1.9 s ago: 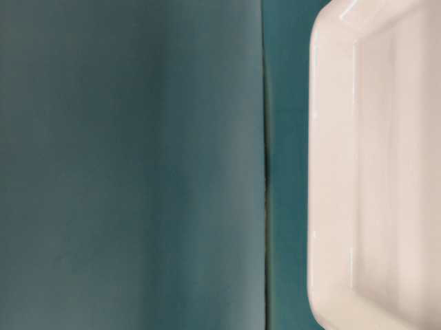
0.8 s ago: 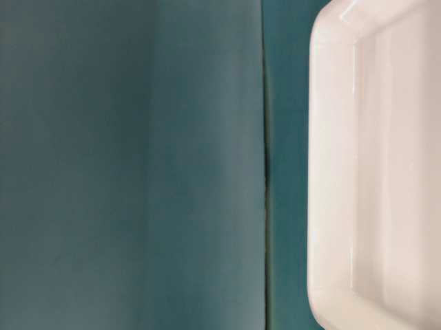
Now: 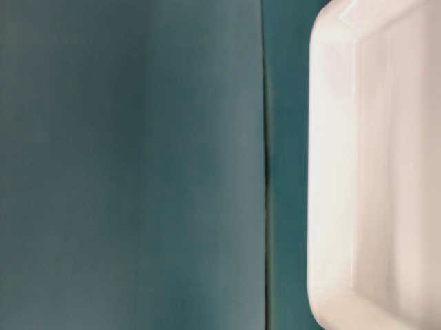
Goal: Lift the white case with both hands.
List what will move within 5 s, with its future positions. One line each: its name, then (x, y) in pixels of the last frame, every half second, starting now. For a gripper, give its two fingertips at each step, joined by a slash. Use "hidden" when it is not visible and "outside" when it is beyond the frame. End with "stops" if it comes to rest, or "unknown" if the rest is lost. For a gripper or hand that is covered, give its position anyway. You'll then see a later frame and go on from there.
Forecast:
white case: (391, 167) (391, 167) (391, 167) (391, 167) (391, 167) (386, 167) (373, 167) (309, 166) (153, 162) (63, 159) hidden

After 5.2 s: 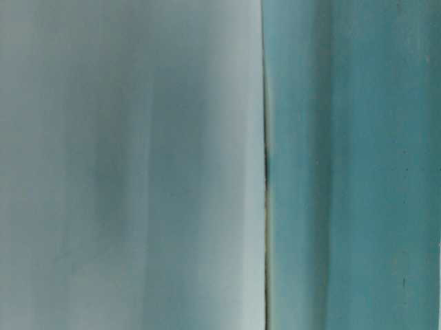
white case: hidden hidden hidden (78, 151) (227, 151) (312, 156) (356, 162) (383, 165) (389, 166) stops
right gripper: outside outside outside outside outside outside (365, 1)/(365, 0) (373, 1)/(373, 0) outside outside (352, 7)/(348, 0)

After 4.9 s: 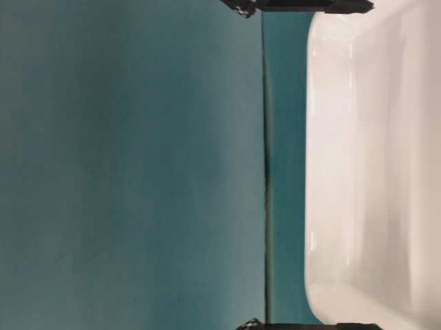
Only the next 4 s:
right gripper: (373, 7)/(369, 0) (269, 5)/(265, 0) (196, 2)/(192, 0) outside (48, 9)/(96, 14) outside outside outside outside

